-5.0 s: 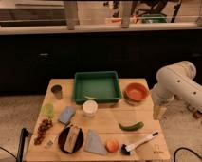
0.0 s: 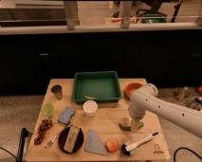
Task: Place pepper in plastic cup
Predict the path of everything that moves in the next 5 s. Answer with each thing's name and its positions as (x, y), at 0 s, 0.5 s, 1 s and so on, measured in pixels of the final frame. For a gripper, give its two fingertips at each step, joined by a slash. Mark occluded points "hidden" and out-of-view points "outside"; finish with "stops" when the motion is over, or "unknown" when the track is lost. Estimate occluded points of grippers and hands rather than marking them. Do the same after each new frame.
robot's right gripper: (133, 130)/(128, 110) (134, 131)/(129, 111) (134, 132)/(128, 112) (134, 133)/(128, 113) (134, 133)/(128, 113) (134, 133)/(128, 114) (134, 134)/(128, 114) (134, 134)/(127, 114) (134, 134)/(127, 115) (134, 135)/(127, 115) (133, 132)/(128, 118)

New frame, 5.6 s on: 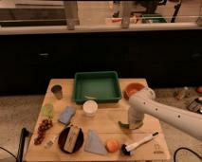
green pepper: (131, 126) (127, 123) (123, 121) (120, 119) (116, 116) (113, 114) (109, 112) (105, 109) (102, 107) (98, 105) (94, 103)
robot's right gripper: (130, 124)/(130, 123) (132, 122)/(131, 121) (134, 120)/(133, 118) (131, 116)/(131, 115) (127, 112)/(127, 111) (122, 111)/(121, 109) (117, 109)/(116, 108) (110, 106)/(110, 105) (104, 104)/(104, 103) (100, 103)/(99, 102) (92, 102)/(92, 101)

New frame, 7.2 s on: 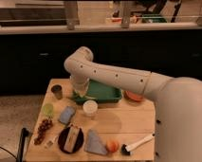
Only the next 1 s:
green pepper: (78, 96) (76, 99) (74, 102)
robot's right gripper: (79, 94)/(78, 93) (77, 97)/(76, 96) (75, 100)/(74, 100)

